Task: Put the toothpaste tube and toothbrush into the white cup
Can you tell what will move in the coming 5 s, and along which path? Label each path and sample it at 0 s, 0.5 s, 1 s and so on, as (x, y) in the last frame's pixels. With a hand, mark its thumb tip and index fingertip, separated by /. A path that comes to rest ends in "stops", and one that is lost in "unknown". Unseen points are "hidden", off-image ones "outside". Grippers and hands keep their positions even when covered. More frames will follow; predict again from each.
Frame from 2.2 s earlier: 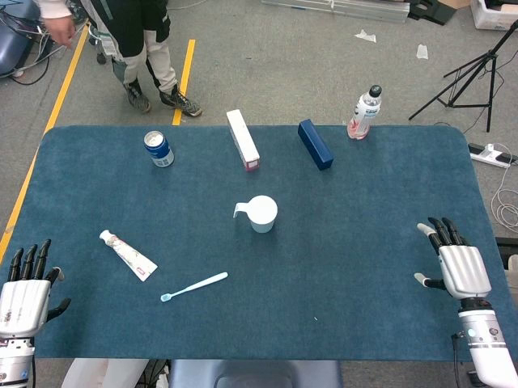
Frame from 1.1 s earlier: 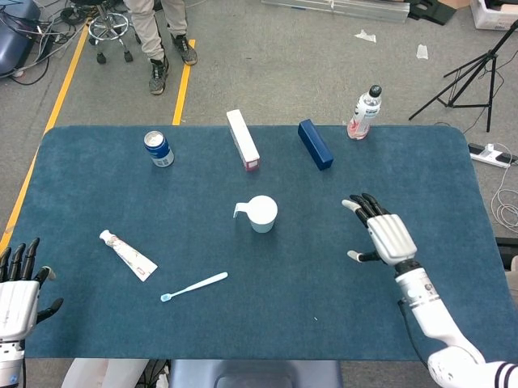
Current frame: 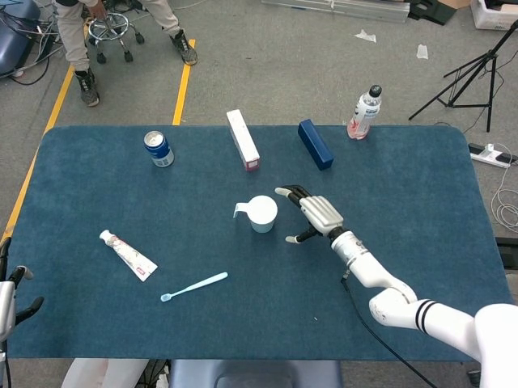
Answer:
white cup: (261, 213) (261, 213) (261, 213) (261, 215) (259, 218) (248, 223) (234, 231) (227, 235) stops
right robot hand: (287, 239)/(276, 190) (277, 237)/(266, 189) (269, 235)/(258, 189) (265, 233)/(256, 194) (263, 233)/(254, 198) (252, 239)/(242, 204) (240, 247)/(228, 212) (232, 251)/(220, 217) (230, 253)/(216, 216) (234, 251)/(217, 207) (252, 242)/(232, 195)

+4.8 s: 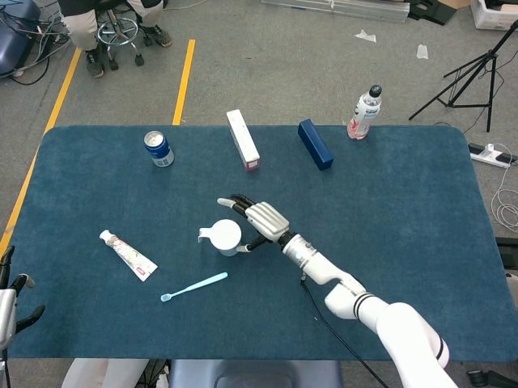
left robot hand: (44, 307)/(32, 285) (50, 306)/(40, 283) (68, 305)/(61, 282) (72, 302)/(66, 280) (70, 301)/(63, 278) (72, 301)/(65, 280) (72, 302)/(65, 280) (76, 300)/(69, 277) (75, 299)/(69, 276) (95, 290)/(93, 267) (115, 275)/(122, 249)
right robot hand: (237, 248)/(219, 200) (270, 235)/(247, 189) (352, 238)/(336, 186) (409, 257)/(406, 201) (431, 267)/(440, 211) (437, 265)/(449, 209) (438, 264)/(451, 206) (439, 264)/(452, 206) (435, 264)/(448, 207) (434, 264)/(446, 207) (432, 265)/(444, 208)

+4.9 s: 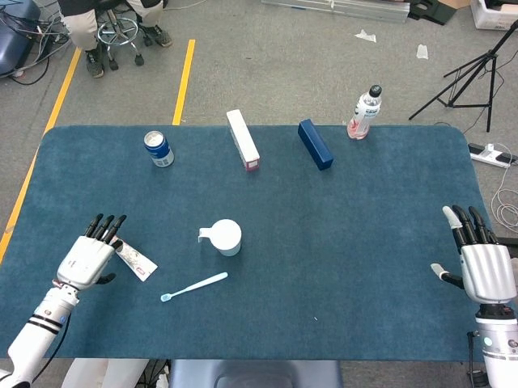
left robot hand: (114, 276)/(120, 250) (121, 272)/(136, 245) (124, 271)/(140, 248) (126, 271)/(144, 250) (128, 270)/(145, 252) (129, 269)/(146, 253) (129, 268)/(142, 256) (129, 268)/(138, 259) (129, 269)/(138, 256) (128, 267)/(134, 249) (131, 262)/(129, 244)

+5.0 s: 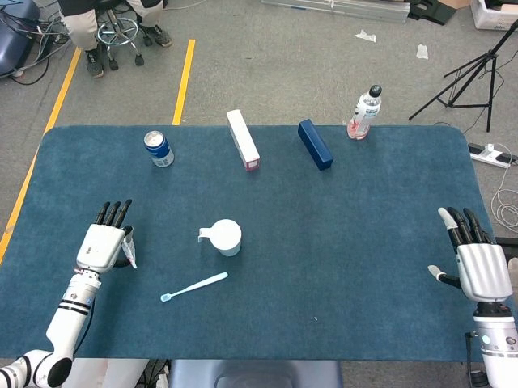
toothpaste tube: (125, 249) (128, 244) (137, 238) (158, 230) (176, 229) (202, 233) (221, 235) stops
left robot hand: (131, 262)/(129, 244) (130, 258)/(126, 238) (138, 252)/(133, 232) (158, 243)/(153, 223) (180, 240)/(171, 221) (206, 244)/(198, 224) (226, 246)/(217, 226) (227, 245)/(219, 227) (227, 244)/(217, 228) stops

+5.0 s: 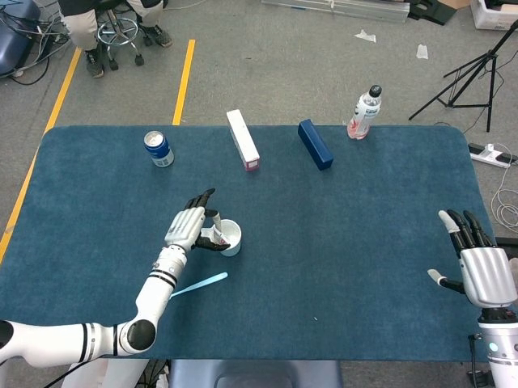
left robot hand: (230, 246)/(219, 231) (230, 247)/(218, 232) (229, 247)/(223, 226) (231, 247)/(228, 217) (223, 250)/(217, 195) (197, 264)/(190, 204) (176, 277)/(168, 221) (167, 289)/(159, 235) (172, 297)/(165, 245) (173, 301)/(166, 251) (171, 300)/(163, 252)

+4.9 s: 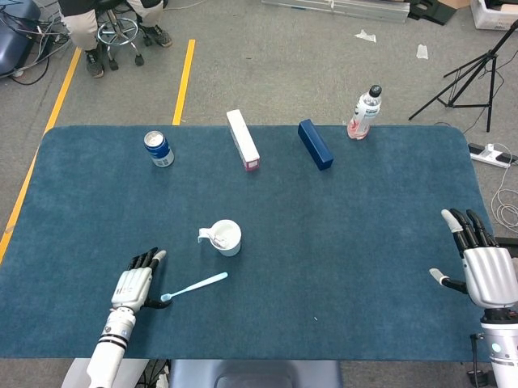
left robot hand: (172, 301)/(164, 252) (167, 297)/(158, 249) (165, 286)/(156, 238) (168, 281)/(161, 233) (159, 282)/(164, 240) (172, 292)/(175, 264) (185, 299)/(186, 282) (194, 297)/(197, 283) (202, 297)/(205, 286) (211, 298)/(214, 287) (214, 299)/(217, 288)

